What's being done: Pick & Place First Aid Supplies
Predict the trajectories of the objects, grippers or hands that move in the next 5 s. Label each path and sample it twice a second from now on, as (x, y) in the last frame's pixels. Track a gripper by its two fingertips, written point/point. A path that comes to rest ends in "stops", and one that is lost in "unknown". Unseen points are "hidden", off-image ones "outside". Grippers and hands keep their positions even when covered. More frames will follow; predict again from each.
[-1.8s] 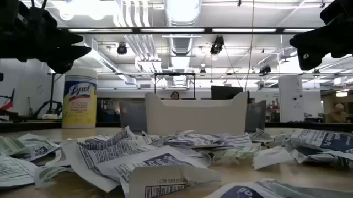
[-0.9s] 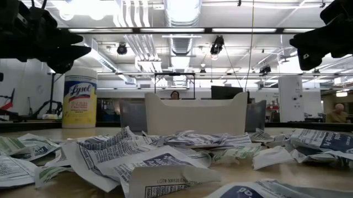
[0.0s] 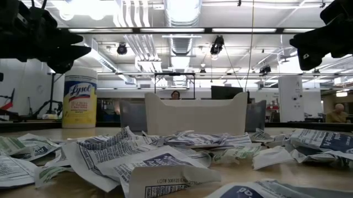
robot's right gripper: (293, 40)/(291, 42) (293, 40)/(291, 42) (293, 39)/(290, 41) (293, 15)/(290, 18) outside/(291, 3) (303, 7)/(299, 11) (297, 22)/(294, 25) (303, 47)/(301, 50) (312, 72)/(306, 77) (319, 105)/(312, 105) (315, 117)/(318, 119)

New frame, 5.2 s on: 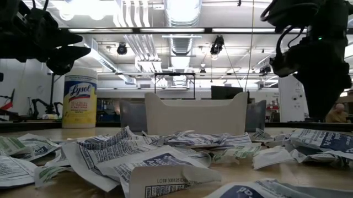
small paper wrapper scrap: hidden hidden hidden hidden hidden hidden hidden hidden (243, 73) (225, 75) hidden
robot's right gripper: (313, 119)/(319, 121) (311, 119)/(324, 122) (313, 131)/(328, 134) (316, 143)/(331, 145) (324, 143)/(336, 143) (332, 144)/(335, 144) (350, 130)/(351, 130) (298, 94)/(298, 94) (229, 51)/(229, 51) (222, 63)/(222, 63) (233, 95)/(233, 95)

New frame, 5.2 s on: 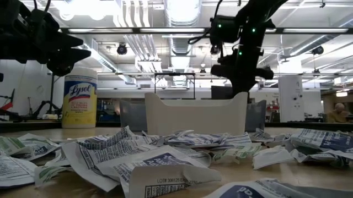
robot's right gripper: (235, 103)/(235, 103) (233, 106)/(233, 106) (230, 97)/(234, 97) (242, 51)/(243, 53) (264, 23)/(263, 24) (294, 26)/(294, 26) (286, 17)/(286, 17) (285, 67)/(285, 67) (283, 91)/(274, 93) (288, 101)/(270, 103) (288, 119)/(272, 121)

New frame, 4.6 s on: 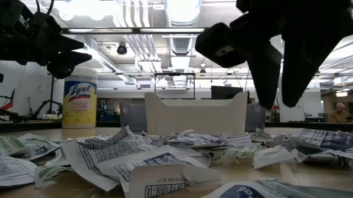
white bandage packet: (273, 157) (273, 157) (272, 158) (275, 161) (278, 159) (276, 156) (276, 147) (272, 129) (257, 36) (218, 28) (211, 60)
green-printed bandage packet: (237, 153) (237, 153) (237, 153) (237, 154) (239, 155) (242, 154) (246, 153) stops
blue and white alcohol pad packet: (324, 144) (324, 144) (324, 144) (328, 141) (331, 137) (328, 137) (327, 138) (328, 138) (326, 143) stops
robot's right gripper: (285, 104)/(269, 106) (281, 117)/(265, 119) (279, 142)/(262, 143) (285, 153)/(269, 152) (279, 159)/(268, 158) (274, 159)/(272, 158) (282, 147)/(282, 147) (274, 130)/(274, 130) (258, 8)/(258, 8) (207, 28)/(207, 28) (215, 63)/(215, 63)

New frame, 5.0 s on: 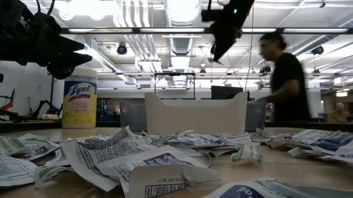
white bandage packet: (211, 60) (221, 84) hidden hidden hidden hidden hidden hidden hidden hidden hidden
robot's right gripper: (215, 63)/(215, 63) (219, 83)/(219, 83) (228, 108)/(228, 108) (230, 116)/(230, 116) (230, 115)/(231, 115) (230, 79)/(231, 81) (251, 28)/(251, 30) outside outside (264, 16)/(264, 16) (257, 54)/(256, 54)

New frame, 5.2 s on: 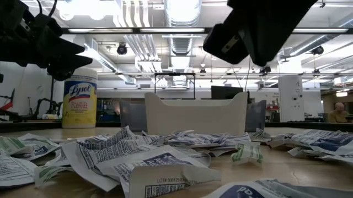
green-printed bandage packet: (247, 153) (247, 153) (247, 153) (247, 153) (247, 153) (247, 153) (247, 155) (249, 154) (252, 153) (262, 153) (291, 155)
crumpled blue and white packet: (196, 140) (196, 140) (196, 140) (196, 140) (196, 140) (196, 140) (196, 139) (198, 139) (199, 139) (204, 139) (217, 140)
robot's right gripper: (264, 62)/(259, 65) (271, 91)/(261, 101) (267, 104)/(259, 113) (253, 113)/(250, 121) (242, 119)/(242, 124) (257, 135)/(257, 139) (250, 137)/(250, 141) (252, 162)/(252, 162) (259, 164)/(259, 164) (272, 162)/(272, 162) (279, 148)/(279, 148)

